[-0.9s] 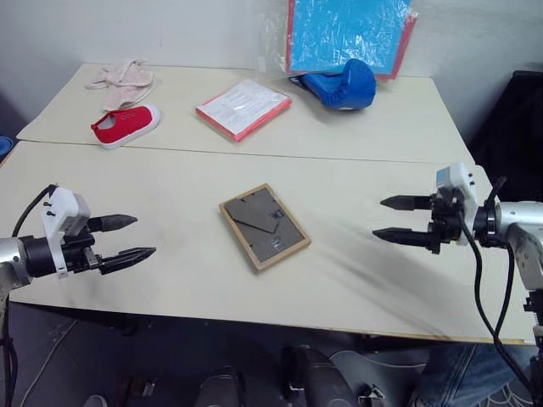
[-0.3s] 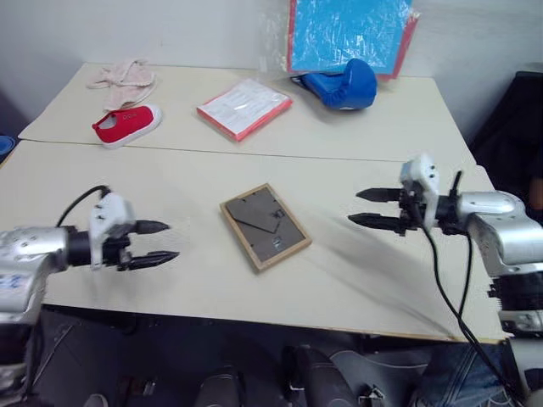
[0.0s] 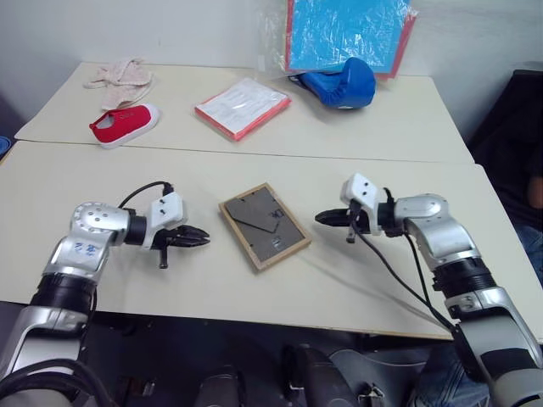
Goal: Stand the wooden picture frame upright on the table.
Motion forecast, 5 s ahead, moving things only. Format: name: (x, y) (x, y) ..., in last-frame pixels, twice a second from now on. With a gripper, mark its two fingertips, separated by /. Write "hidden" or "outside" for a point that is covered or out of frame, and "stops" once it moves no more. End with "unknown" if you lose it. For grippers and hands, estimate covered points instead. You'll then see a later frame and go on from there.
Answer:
wooden picture frame: (265, 226) (263, 227) (263, 227) (264, 225) (266, 219) (266, 206) (266, 202) (264, 196) (262, 193) (258, 193) (265, 156)
left gripper: (210, 235)/(210, 241) (235, 202)/(235, 204) (221, 234)/(227, 233) (246, 244)/(254, 241) (254, 242)/(260, 238) (254, 234)/(260, 230) (253, 232)/(259, 227) (250, 226)/(256, 222) (248, 224)/(254, 220) (206, 213)/(216, 207) (169, 182)/(188, 206)
right gripper: (316, 216)/(315, 219) (295, 240)/(294, 242) (303, 235)/(303, 237) (296, 236)/(296, 238) (295, 235)/(294, 240) (286, 187)/(277, 212) (284, 182)/(273, 219) (307, 165)/(304, 206) (287, 170)/(289, 185) (279, 171)/(283, 179) (282, 175)/(277, 189)

